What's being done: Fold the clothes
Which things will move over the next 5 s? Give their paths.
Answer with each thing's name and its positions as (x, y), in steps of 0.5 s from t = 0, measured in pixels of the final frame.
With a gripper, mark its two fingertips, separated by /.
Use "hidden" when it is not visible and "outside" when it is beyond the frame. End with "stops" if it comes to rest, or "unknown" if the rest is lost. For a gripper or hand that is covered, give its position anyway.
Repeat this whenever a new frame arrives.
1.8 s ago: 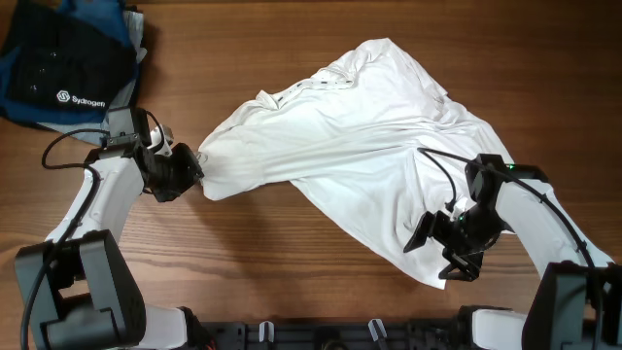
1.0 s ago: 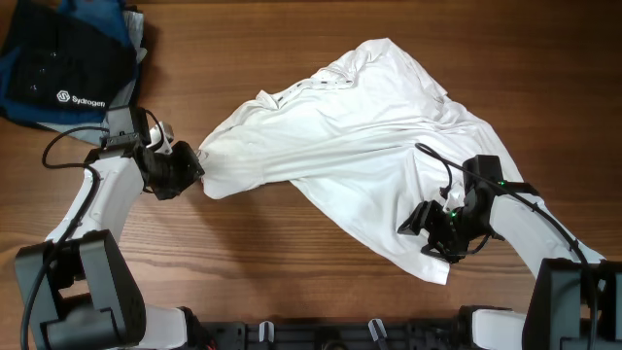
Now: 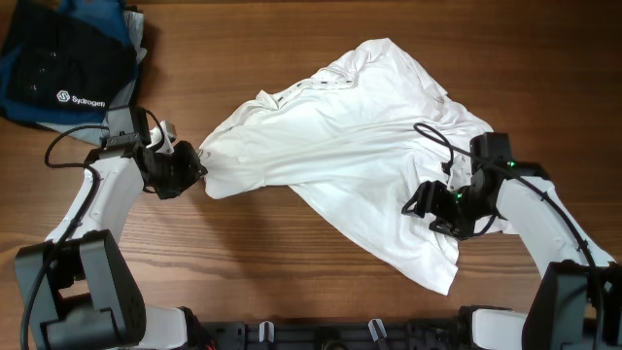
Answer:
white t-shirt: (374, 156) (374, 156) (374, 156) (374, 156) (375, 156) (376, 155) (378, 150) (375, 138) stops
robot's right gripper: (405, 212)/(430, 227) (410, 242)/(438, 260) (399, 244)/(426, 263) (425, 228)/(426, 228) (429, 254)/(429, 254) (426, 246)/(427, 246) (432, 199)/(432, 200) (468, 151)/(469, 151) (445, 183)/(453, 187) (447, 185)/(476, 205) (443, 205)/(476, 230)

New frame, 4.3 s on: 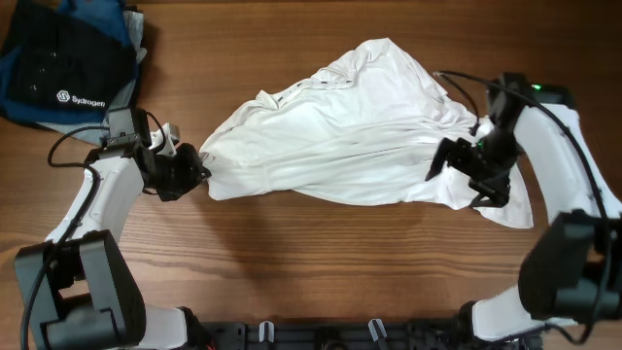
robot's left gripper: (208, 176)/(209, 176) (209, 176)/(209, 176) (209, 178)/(209, 178) (209, 178)/(209, 178) (209, 178)/(209, 178) (209, 178)/(209, 178) (209, 178)/(209, 178) (210, 178)/(210, 178) (208, 162)/(208, 162) (206, 145)/(206, 145) (187, 118)/(187, 118)
robot's right gripper: (430, 179)/(471, 203) (437, 202)/(472, 227) (465, 206)/(489, 228) (452, 187)/(474, 208) (445, 188)/(470, 208) (455, 178)/(471, 191) (454, 186)/(463, 193) (440, 193)/(441, 193) (441, 178)/(441, 178) (458, 168)/(458, 169) (485, 163)/(485, 163)

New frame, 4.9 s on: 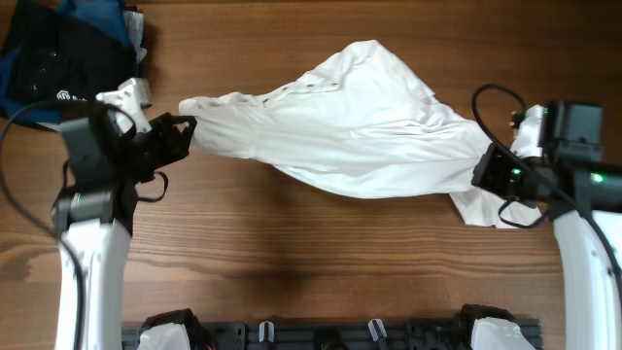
white t-shirt: (365, 131) (358, 139) (356, 145) (363, 148) (365, 139) (365, 121) (359, 110) (343, 108) (321, 107) (316, 72) (320, 32)
robot's left gripper: (192, 121)/(192, 121) (172, 129)/(172, 129) (172, 131)/(172, 131) (173, 132)/(173, 132) (159, 111)/(159, 111) (140, 94)/(141, 94) (89, 72)/(89, 72) (62, 66)/(62, 66) (84, 26)/(84, 26) outside outside
robot's right gripper: (476, 170)/(477, 170) (520, 134)/(520, 134) (554, 113)/(554, 113) (551, 117)/(552, 117) (555, 107)/(556, 107) (581, 56)/(582, 56) outside (619, 38)/(619, 38) (547, 21)/(547, 22) outside outside

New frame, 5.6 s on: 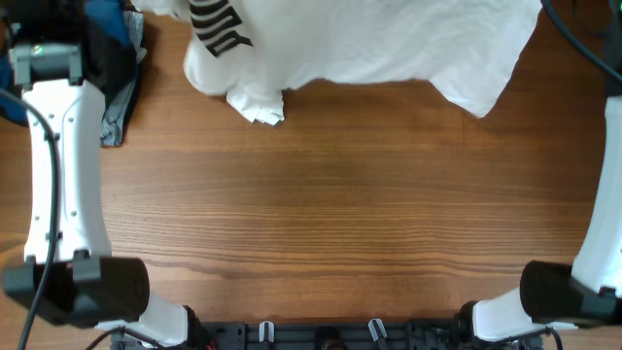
white t-shirt: (330, 27) (306, 29) (301, 3) (316, 24) (299, 10) (304, 11) (324, 20) (327, 26) (318, 28) (312, 28) (320, 24)

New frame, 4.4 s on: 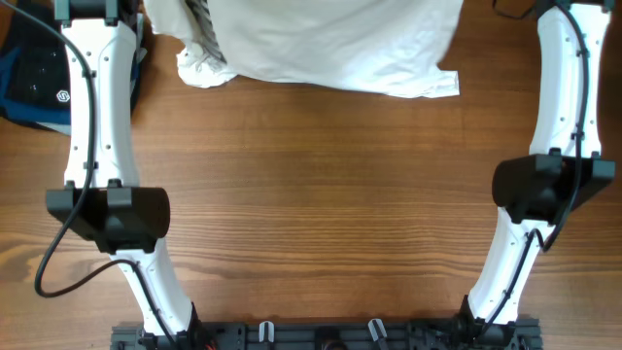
white t-shirt: (311, 29) (318, 25) (325, 21) (332, 17) (328, 42) (338, 64) (331, 71) (334, 93) (342, 104) (340, 122) (335, 139)
robot's left gripper: outside outside outside outside outside (222, 37)/(222, 37) (190, 63)/(190, 63) (206, 72)/(206, 72) (232, 119)/(232, 119) (212, 180)/(212, 180) (201, 228)/(201, 228)
robot's right gripper: outside outside outside outside (466, 13)/(467, 13) (445, 31)/(446, 31) (482, 23)/(482, 23) (461, 112)/(461, 112) (455, 144)/(456, 144) (450, 194)/(450, 194) (445, 227)/(445, 228)

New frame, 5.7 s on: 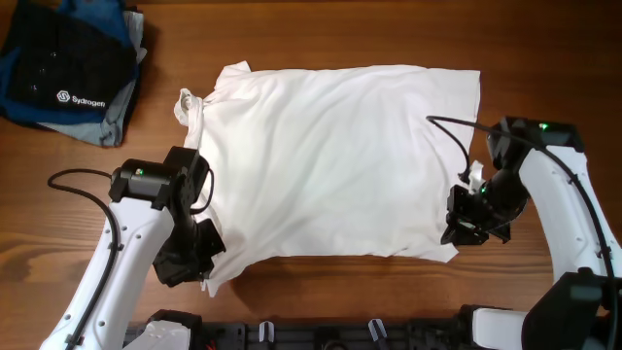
robot's left gripper: (204, 279)/(204, 279) (205, 276)/(205, 276) (192, 296)/(220, 281) (242, 214)/(244, 212) (250, 144)/(256, 141) (243, 90)/(249, 87) (235, 67)/(240, 65) (231, 83)/(236, 80) (223, 52)/(230, 47) (235, 73)/(242, 70) (232, 66)/(232, 66)
robot's right gripper: (443, 242)/(444, 242) (439, 271)/(439, 272) (434, 264)/(441, 268) (422, 218)/(445, 232) (435, 131)/(457, 139) (439, 89)/(464, 94) (433, 63)/(459, 63) (389, 87)/(410, 83) (389, 88)/(412, 84) (390, 92)/(413, 88) (390, 96)/(414, 92)

